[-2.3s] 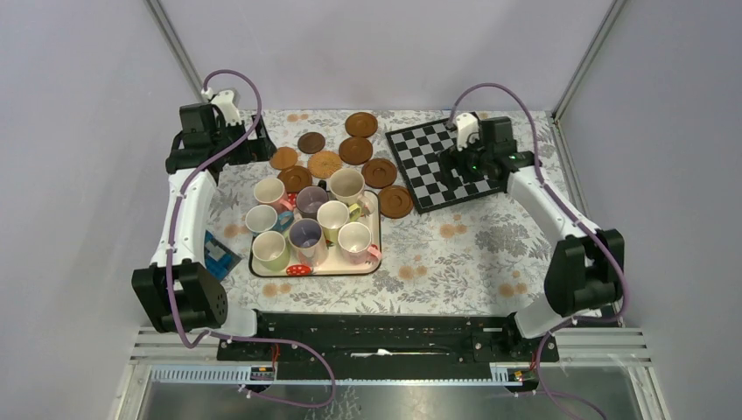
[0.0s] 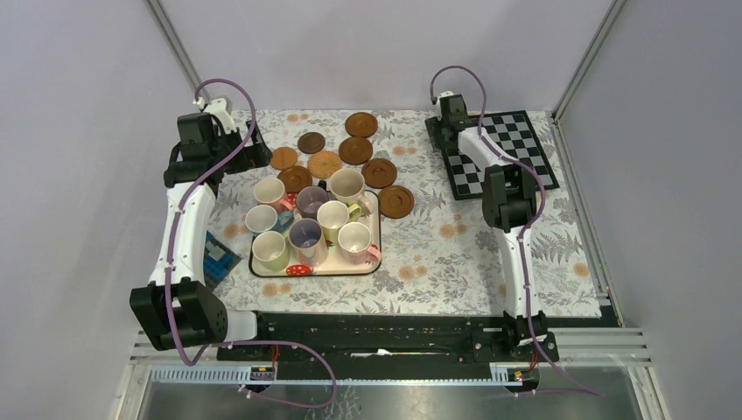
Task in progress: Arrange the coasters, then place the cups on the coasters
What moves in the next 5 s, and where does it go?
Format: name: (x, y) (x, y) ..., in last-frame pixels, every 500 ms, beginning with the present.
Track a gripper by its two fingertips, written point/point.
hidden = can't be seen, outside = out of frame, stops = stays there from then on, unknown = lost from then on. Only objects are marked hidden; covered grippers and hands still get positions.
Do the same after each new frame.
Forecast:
black and white chessboard: (493, 153) (507, 152) (516, 152) stops
brown wooden coaster: (395, 202) (395, 202) (395, 202) (395, 202) (395, 202) (396, 202) (398, 203) (413, 210) stops
robot's left gripper: (238, 160)/(271, 153) (239, 162)/(271, 156) (243, 170)/(275, 167) (239, 177)/(269, 175) (242, 176)/(271, 174) (246, 181)/(274, 179) stops
robot's right gripper: (440, 145)/(462, 138) (457, 139)/(479, 132) (454, 141)/(478, 133) (416, 129)/(435, 119) (396, 188)/(409, 176) (397, 194)/(411, 181) (403, 202)/(415, 190) (448, 213)/(459, 204) (458, 204)/(472, 195) (418, 204)/(433, 191) (417, 208)/(430, 196)

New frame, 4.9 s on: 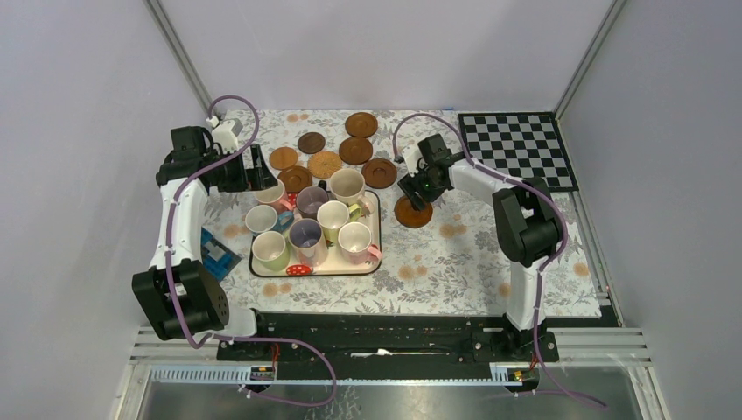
brown wooden coaster: (413, 210) (416, 212) (460, 214) (502, 218) (528, 221) stops
brown wooden coaster: (379, 173) (379, 173) (379, 173) (379, 173) (379, 173) (379, 173) (379, 173) (379, 173) (379, 173) (383, 175) (415, 194)
robot's right gripper: (415, 208)/(429, 194) (420, 209)/(431, 199) (461, 215)/(472, 207) (511, 216)/(524, 211) (538, 223)/(551, 218) (537, 203)/(556, 196) (452, 161)/(469, 150) (399, 166)/(418, 153) (382, 171)/(400, 159) (385, 174)/(399, 163) (420, 192)/(432, 183)

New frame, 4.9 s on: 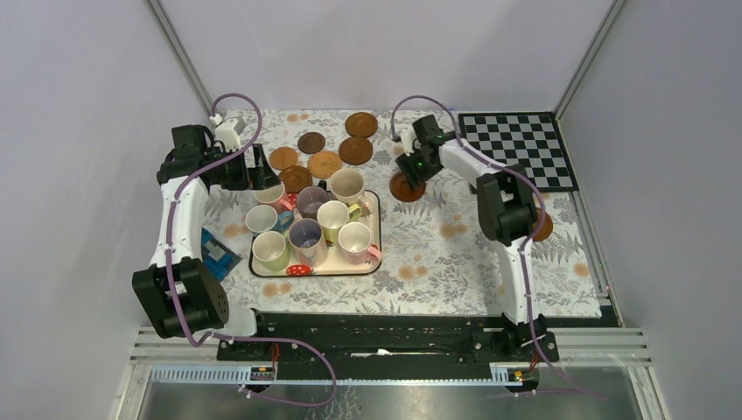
brown wooden coaster: (407, 186) (445, 225) (486, 257) (520, 267) (523, 268) (523, 268) (523, 268) (525, 268) (535, 266) stops
robot's left gripper: (253, 181)/(280, 180) (255, 180)/(281, 180) (257, 185)/(284, 185) (259, 187)/(285, 188) (259, 187)/(285, 188) (260, 186)/(286, 187) (261, 188)/(287, 190) (261, 189)/(287, 190) (262, 190)/(288, 191) (262, 191)/(288, 192) (275, 151)/(300, 154)
robot's right gripper: (412, 187)/(425, 178) (452, 227)/(463, 217) (497, 258)/(509, 250) (535, 267)/(548, 260) (541, 264)/(558, 256) (528, 266)/(551, 256) (527, 270)/(550, 261) (532, 268)/(552, 262) (543, 267)/(563, 262) (546, 252)/(571, 245) (491, 187)/(514, 177)

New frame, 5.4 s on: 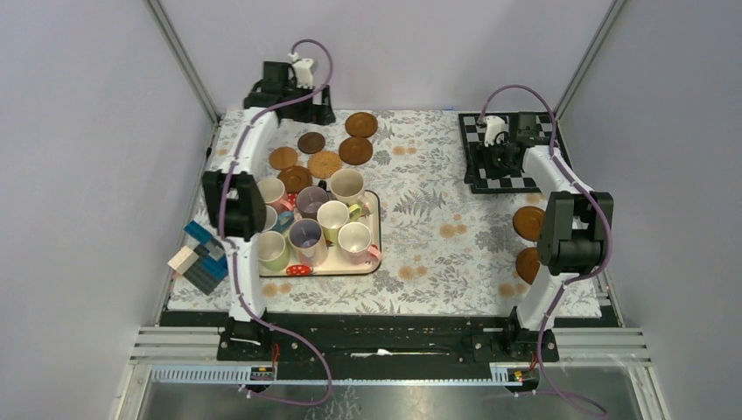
brown wooden coaster: (356, 150) (356, 150) (358, 152) (389, 160) (390, 160) (390, 160) (392, 164) (411, 183) (451, 216) (479, 222) (483, 222)
robot's left gripper: (309, 115)/(335, 119) (336, 136)/(358, 138) (346, 145)/(367, 146) (371, 158)/(386, 161) (341, 126)/(362, 128) (319, 122)/(343, 122) (300, 112)/(325, 112) (297, 129)/(321, 128) (297, 133)/(321, 133) stops
robot's right gripper: (465, 181)/(487, 174) (444, 174)/(465, 169) (441, 173)/(461, 168) (434, 164)/(454, 161) (402, 152)/(424, 148) (388, 155)/(410, 149) (395, 163)/(410, 156) (416, 188)/(428, 180) (460, 218)/(470, 212) (488, 220)/(499, 215) (487, 214)/(505, 206)

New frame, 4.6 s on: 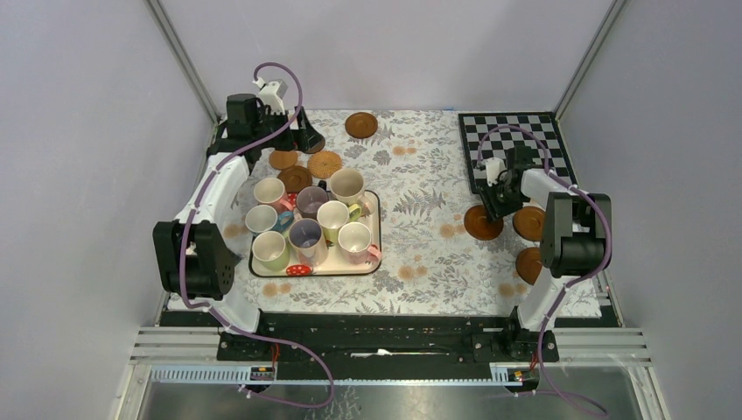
brown wooden coaster: (361, 124) (361, 124) (361, 124) (361, 124) (361, 124) (361, 124) (361, 124) (361, 124) (362, 129) (370, 141) (374, 149)
robot's left gripper: (297, 136)/(321, 137) (298, 135)/(322, 137) (316, 120)/(340, 122) (332, 124)/(359, 125) (330, 126)/(356, 127) (327, 129)/(353, 129) (327, 117)/(352, 116) (332, 122)/(355, 124) (343, 128)/(364, 133) (354, 145)/(372, 153) (349, 137)/(370, 144)
robot's right gripper: (489, 220)/(501, 215) (486, 205)/(504, 197) (480, 192)/(499, 185) (476, 192)/(495, 186) (407, 133)/(427, 129) (379, 132)/(388, 133) (375, 132)/(386, 134) (385, 124)/(397, 126) (403, 118)/(415, 120) (402, 121)/(415, 123) (388, 130)/(403, 130)

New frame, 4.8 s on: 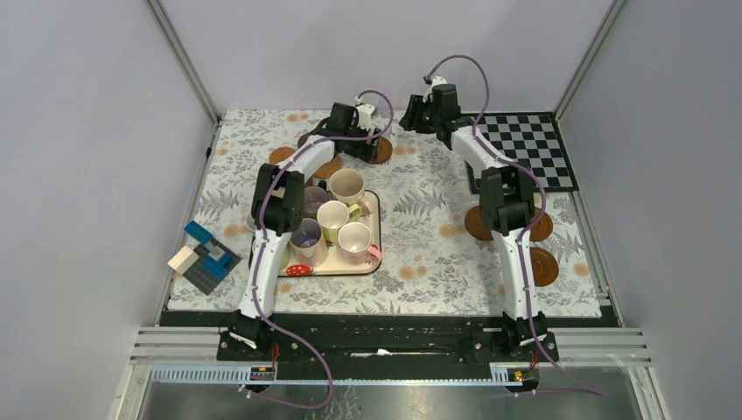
brown wooden coaster: (374, 149) (374, 149) (374, 149) (378, 150) (385, 154) (403, 181) (420, 221) (442, 251) (465, 267) (482, 269) (489, 268)
robot's left gripper: (356, 147)/(375, 155) (342, 127)/(365, 133) (331, 116)/(357, 122) (317, 108)/(343, 111) (317, 114)/(344, 117) (314, 117)/(341, 120) (313, 117)/(340, 120) (314, 122)/(340, 124) (315, 127)/(341, 129) stops
robot's right gripper: (399, 123)/(412, 124) (380, 136)/(395, 135) (373, 147)/(389, 144) (382, 151)/(398, 147) (393, 157)/(404, 154) (413, 180)/(422, 176) (431, 223)/(438, 217) (456, 258)/(462, 249) (479, 266)/(487, 257) (498, 264)/(507, 255) (505, 265)/(515, 255)

